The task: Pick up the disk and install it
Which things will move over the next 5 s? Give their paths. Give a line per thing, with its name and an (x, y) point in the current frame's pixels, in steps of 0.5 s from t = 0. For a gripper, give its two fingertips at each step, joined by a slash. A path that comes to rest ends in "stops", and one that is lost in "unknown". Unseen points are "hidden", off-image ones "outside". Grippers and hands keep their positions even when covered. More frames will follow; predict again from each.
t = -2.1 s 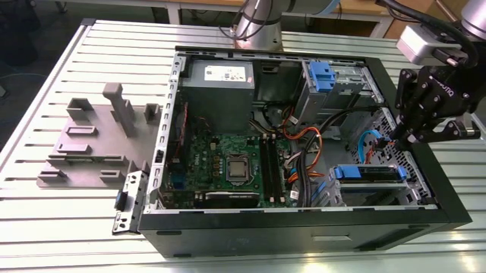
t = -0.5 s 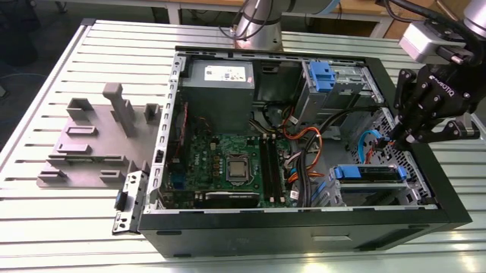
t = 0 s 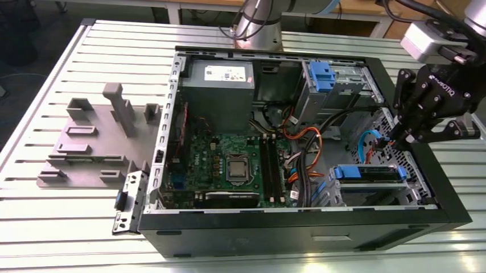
gripper: (394, 138)/(399, 146) (394, 139)/(400, 146) (395, 138)/(401, 146) (397, 138)/(402, 146) (398, 139)/(404, 146) (400, 139)/(405, 146) (400, 139)/(406, 146) (401, 139)/(406, 147) (401, 139)/(406, 147) (401, 140)/(406, 146) (404, 143)/(404, 143)

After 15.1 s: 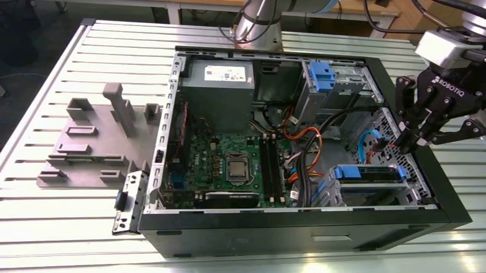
gripper: (401, 144)/(409, 152) (403, 146)/(407, 150) (400, 146)/(403, 149) (399, 146)/(403, 149) (398, 146)/(401, 150) (394, 147)/(397, 150) (393, 148)/(396, 151) (395, 152)/(398, 155) (394, 154)/(397, 157) (393, 155)/(396, 158) (394, 158)/(397, 162)

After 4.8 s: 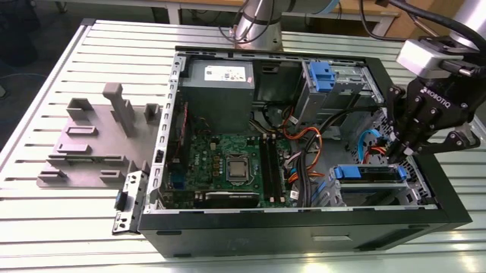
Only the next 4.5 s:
gripper: (393, 156)/(396, 160) (394, 160)/(397, 164) (391, 159)/(394, 163) (389, 159)/(392, 162) (387, 158)/(390, 162) (388, 162)/(391, 165) (387, 163)/(390, 166) (384, 163)/(386, 166) stops

